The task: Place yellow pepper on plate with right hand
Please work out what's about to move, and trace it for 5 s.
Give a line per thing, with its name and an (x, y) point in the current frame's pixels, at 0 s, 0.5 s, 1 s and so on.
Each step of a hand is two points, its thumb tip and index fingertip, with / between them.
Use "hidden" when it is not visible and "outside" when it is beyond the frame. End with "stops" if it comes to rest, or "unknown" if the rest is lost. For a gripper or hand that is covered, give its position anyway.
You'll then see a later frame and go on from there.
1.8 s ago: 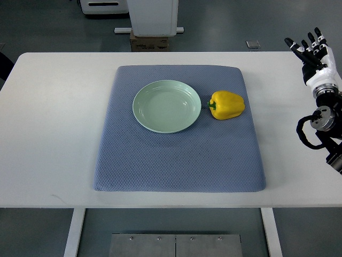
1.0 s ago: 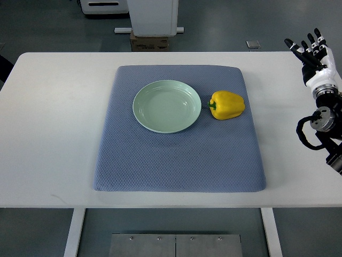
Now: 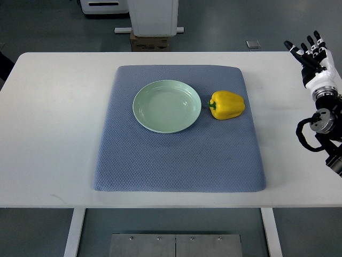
black and white robot hand: (285, 42)/(316, 32) (284, 43)/(314, 33) (282, 45)/(311, 34) (283, 42)/(312, 32) (261, 57)/(286, 36) (238, 77)/(249, 42) (231, 93)/(226, 50) (236, 104)/(221, 61) (233, 114)/(215, 73) (231, 122)/(212, 82) (230, 124)/(211, 87)

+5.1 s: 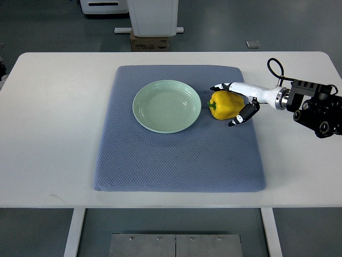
yellow bell pepper: (227, 105) (226, 105) (224, 104) (224, 101) (222, 94) (196, 88) (181, 90) (184, 93) (182, 96) stops
black and white robot hand: (229, 125)/(211, 89) (227, 121)/(211, 91) (223, 117)/(210, 90) (222, 114)/(211, 88) (220, 107)/(210, 81) (194, 102)/(183, 74) (179, 104)/(168, 76) (183, 106)/(170, 76) (182, 95)/(176, 50) (187, 65)/(201, 16) (200, 48)/(225, 7)

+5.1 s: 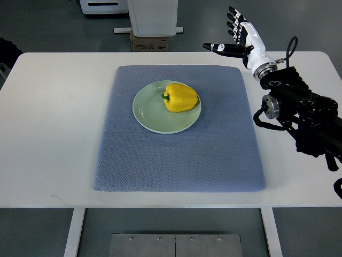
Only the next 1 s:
black and white robot hand: (204, 46)/(230, 8) (229, 50)/(251, 26) (254, 55)/(272, 45)

